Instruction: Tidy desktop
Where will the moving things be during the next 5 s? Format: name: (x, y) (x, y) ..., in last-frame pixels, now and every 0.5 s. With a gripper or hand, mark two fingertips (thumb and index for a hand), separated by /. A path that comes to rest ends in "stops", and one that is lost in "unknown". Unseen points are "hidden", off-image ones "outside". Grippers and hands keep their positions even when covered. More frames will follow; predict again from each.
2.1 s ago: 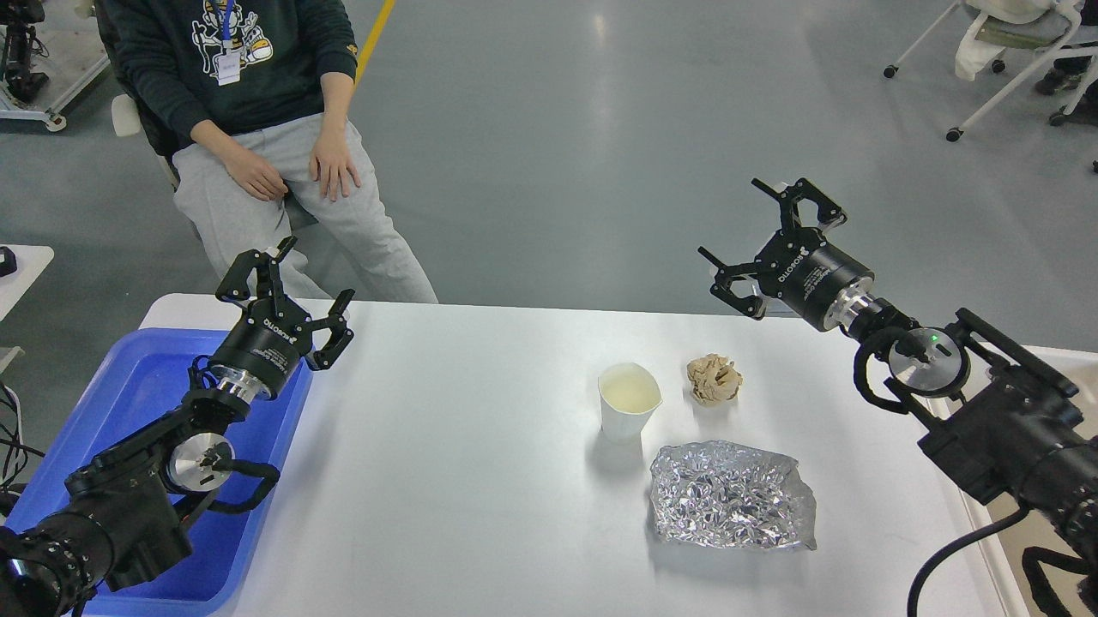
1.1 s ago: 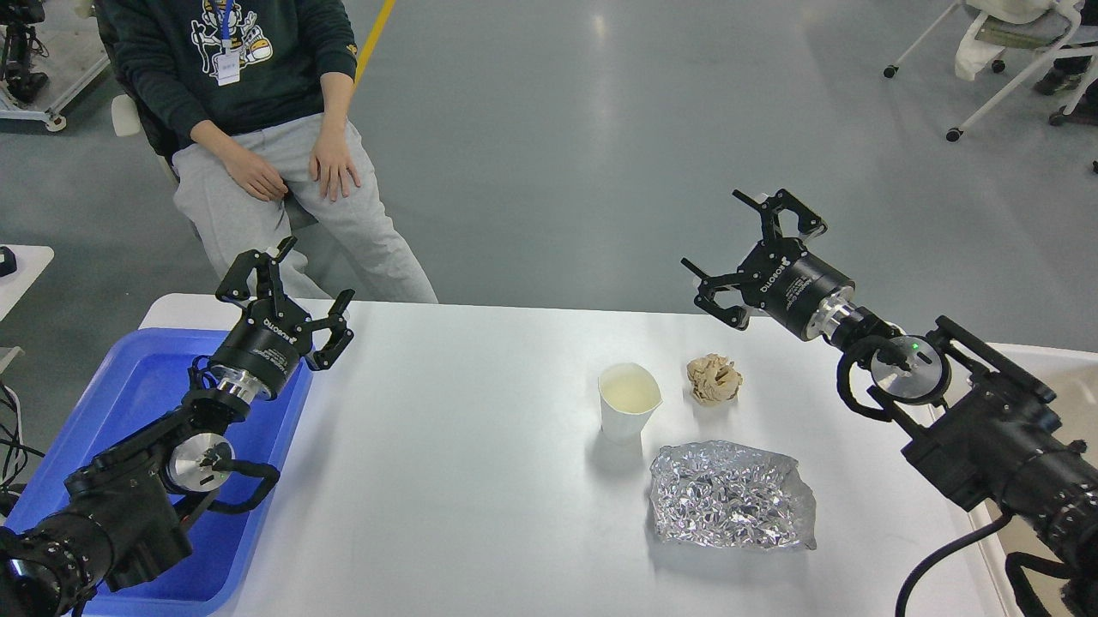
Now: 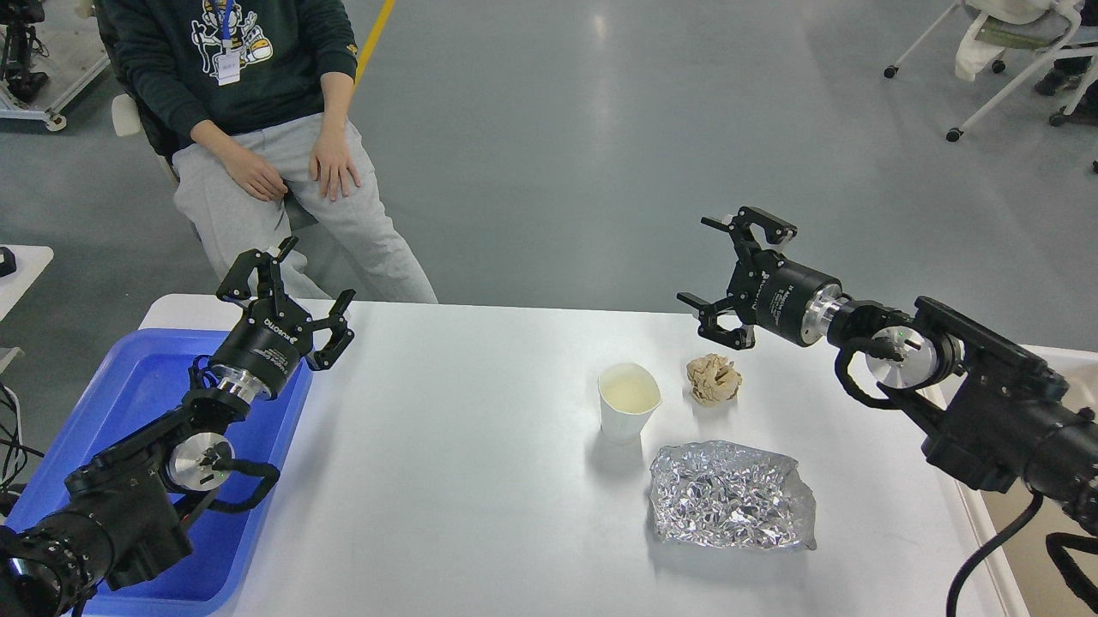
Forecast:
white paper cup: (628, 401) (628, 401) (628, 401) (628, 401) (628, 401) (628, 401) (634, 398) (640, 397) (643, 394) (647, 381) (688, 340)
robot's right gripper: (707, 216)/(684, 282) (655, 214)/(665, 281) (632, 275)/(674, 319) (613, 325)/(665, 354) (617, 356)/(671, 377) (633, 371)/(663, 383) (655, 388)/(655, 388) (656, 394)/(656, 394) (654, 390)/(654, 390) (654, 381)/(654, 381) (707, 325)/(707, 325)

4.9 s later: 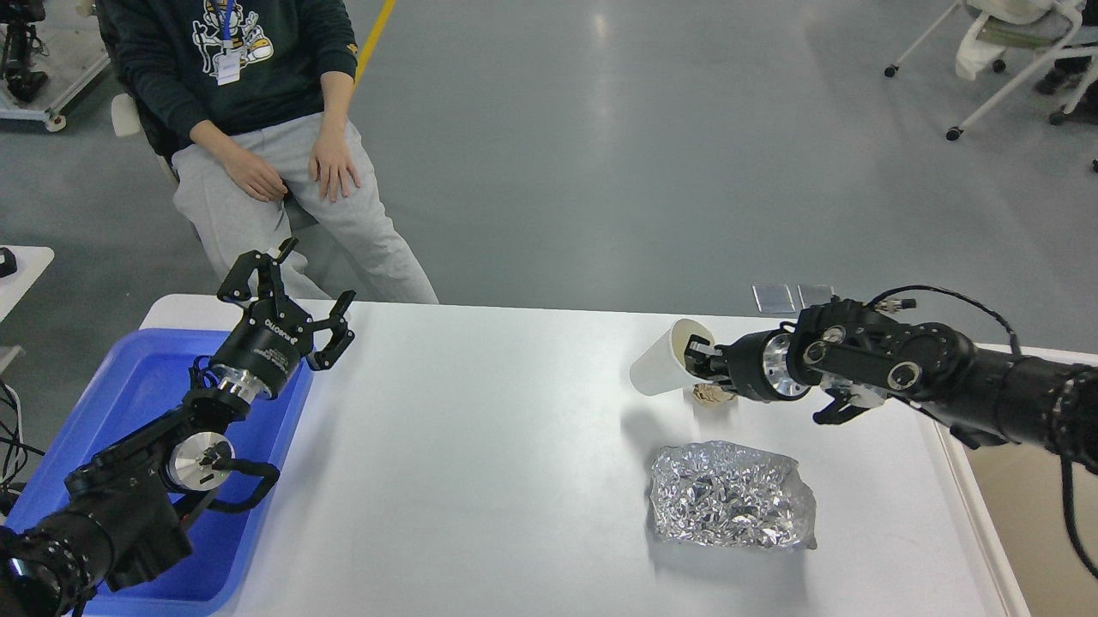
white paper cup: (673, 358) (742, 276) (855, 217) (1067, 236) hidden hidden (1089, 512) (1089, 512) hidden hidden hidden
hand on the left: (283, 182)/(283, 194) (283, 182)/(283, 194) (283, 182)/(283, 194) (283, 182)/(283, 194) (283, 182)/(283, 194) (283, 182)/(283, 194) (283, 182)/(283, 194) (283, 182)/(283, 194) (283, 182)/(283, 194) (277, 177)/(273, 190) (247, 195)/(228, 212)
robot's right gripper: (691, 348)/(691, 348) (756, 267)/(756, 267) (876, 219)/(876, 219) outside outside outside outside outside outside (1011, 284)/(979, 344) (839, 162)/(790, 218)

